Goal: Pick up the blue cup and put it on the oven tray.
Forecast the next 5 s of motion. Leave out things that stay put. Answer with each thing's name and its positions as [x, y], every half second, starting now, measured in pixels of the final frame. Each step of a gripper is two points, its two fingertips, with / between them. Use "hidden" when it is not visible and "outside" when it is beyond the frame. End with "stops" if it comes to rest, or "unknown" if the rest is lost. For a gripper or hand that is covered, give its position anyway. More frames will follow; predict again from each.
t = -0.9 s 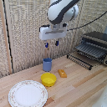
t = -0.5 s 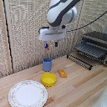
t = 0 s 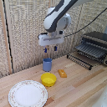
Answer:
blue cup: [47, 65] [47, 65] [47, 65] [47, 65] [47, 64] [47, 59] [53, 52] [60, 43] [67, 35] [76, 34] [83, 37]
gripper: [55, 50]/[47, 51] [56, 55]/[48, 56] [57, 60]/[49, 61] [56, 64]/[50, 65] [53, 64]/[51, 64] [52, 60]/[52, 60] [56, 48]/[56, 48] [63, 41]/[62, 41] [72, 35]/[71, 35] [82, 35]/[81, 35] [90, 37]/[89, 37]

